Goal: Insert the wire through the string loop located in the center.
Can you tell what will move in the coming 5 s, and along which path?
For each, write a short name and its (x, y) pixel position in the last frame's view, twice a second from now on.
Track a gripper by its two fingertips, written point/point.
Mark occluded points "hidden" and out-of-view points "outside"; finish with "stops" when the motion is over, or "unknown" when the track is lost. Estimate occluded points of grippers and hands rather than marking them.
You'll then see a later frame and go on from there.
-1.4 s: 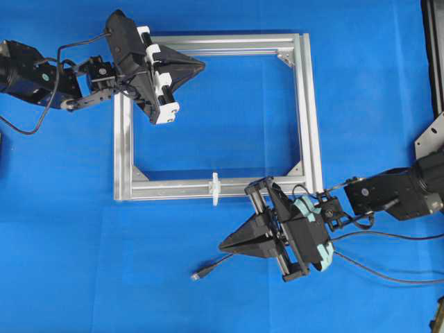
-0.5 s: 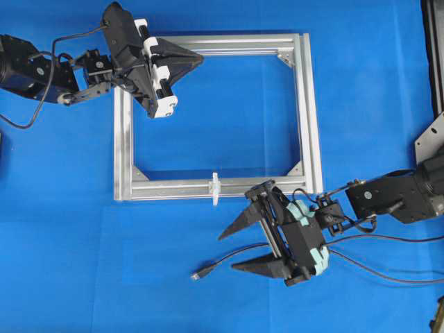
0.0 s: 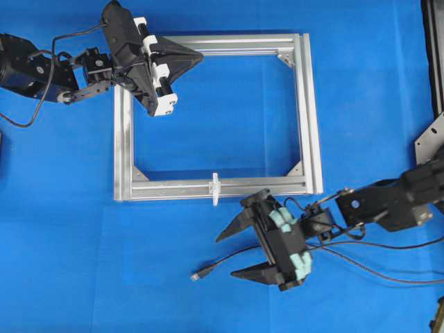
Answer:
black wire with USB plug: (316, 248) (315, 248) (315, 248) (314, 248) (313, 246) (313, 246) (313, 246) (313, 246) (327, 237) (336, 219) (336, 199)
robot's right gripper: (231, 279)/(217, 243) (229, 275)/(219, 245) (224, 260)/(224, 259) (225, 260)/(224, 259) (224, 258)/(224, 257) (224, 258)/(224, 257) (224, 259)/(223, 257) (224, 259)/(223, 257) (252, 248)/(251, 247) (274, 240)/(273, 238) (263, 198)/(263, 197)

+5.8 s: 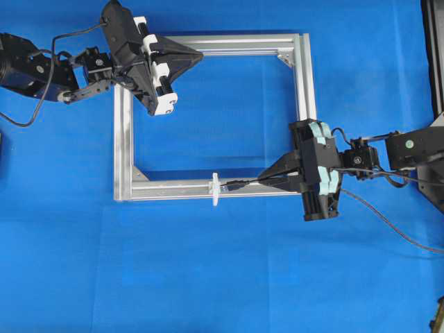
black wire with USB plug: (335, 189) (335, 189) (335, 189) (335, 189) (335, 189) (332, 190) (319, 197) (312, 201) stops
robot's left gripper: (200, 59)/(201, 62) (200, 59)/(201, 62) (200, 59)/(201, 62) (200, 59)/(201, 62) (200, 59)/(201, 62) (200, 59)/(201, 62) (200, 59)/(201, 62) (200, 59)/(201, 62) (205, 100)/(205, 103) (192, 173)/(191, 177) (186, 183)/(186, 187)
robot's right gripper: (260, 182)/(260, 181) (260, 181)/(260, 180) (260, 181)/(260, 180) (260, 182)/(260, 180) (260, 182)/(260, 180) (258, 182)/(258, 181) (229, 185)/(228, 184) (216, 186)/(216, 185) stops

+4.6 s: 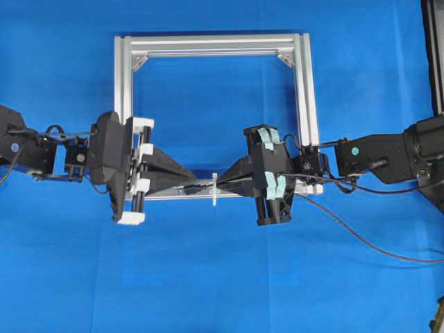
robot's left gripper: (190, 179)/(189, 183) (186, 182)/(186, 187) (189, 167)/(183, 216) (191, 171)/(185, 218) (193, 175)/(187, 220) (193, 175)/(187, 220) (192, 175)/(186, 220) (192, 175)/(186, 220) (193, 176)/(187, 220) (192, 192)/(191, 200) (192, 193)/(191, 201)

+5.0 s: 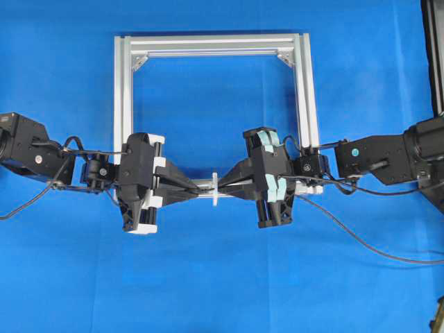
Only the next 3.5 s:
black wire with USB plug: (312, 203) (298, 215) (281, 225) (262, 227) (260, 226) (262, 227) stops
robot's left gripper: (192, 192)/(191, 201) (186, 192)/(185, 201) (126, 181)/(124, 189) (90, 177)/(88, 185) (93, 166)/(87, 196) (95, 158)/(87, 201) (100, 155)/(90, 201) (99, 155)/(89, 201)
robot's right gripper: (216, 188)/(216, 184) (221, 206)/(219, 162) (236, 204)/(233, 159) (237, 204)/(234, 159) (237, 204)/(234, 159) (237, 203)/(234, 156) (245, 197)/(241, 148) (245, 197)/(242, 148)

